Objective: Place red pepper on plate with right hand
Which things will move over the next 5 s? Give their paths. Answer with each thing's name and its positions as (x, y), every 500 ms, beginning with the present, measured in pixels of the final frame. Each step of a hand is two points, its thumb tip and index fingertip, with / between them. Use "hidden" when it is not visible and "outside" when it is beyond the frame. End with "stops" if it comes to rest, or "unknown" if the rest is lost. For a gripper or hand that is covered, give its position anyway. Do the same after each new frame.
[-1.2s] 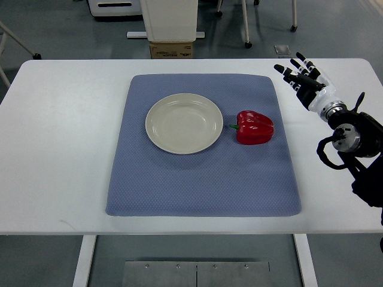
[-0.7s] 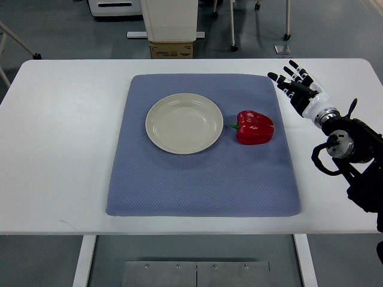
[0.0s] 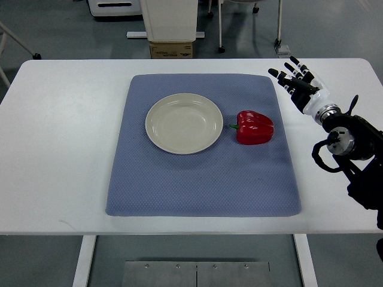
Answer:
right robot hand: (269, 71)/(291, 57) (268, 71)/(289, 57) (271, 69)/(292, 56) (274, 67)/(296, 54) (276, 63)/(299, 50) (278, 57)/(301, 44) (278, 55)/(299, 37) (272, 60)/(290, 30) (258, 95)/(261, 46) (252, 125)/(242, 74) (247, 141)/(232, 91)

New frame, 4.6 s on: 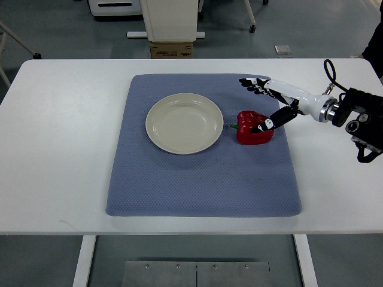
red bell pepper: (254, 127) (254, 127) (254, 127) (254, 126) (243, 112) (206, 109) (180, 113) (181, 123) (186, 122) stops
right robot hand: (252, 130)/(239, 80) (246, 143)/(231, 93) (248, 143)/(233, 106) (249, 140)/(236, 109) (237, 125)/(226, 95) (200, 121)/(188, 91) (174, 127)/(163, 95) (176, 136)/(164, 106) (181, 143)/(169, 93) (208, 103)/(214, 60) (237, 63)/(260, 29)

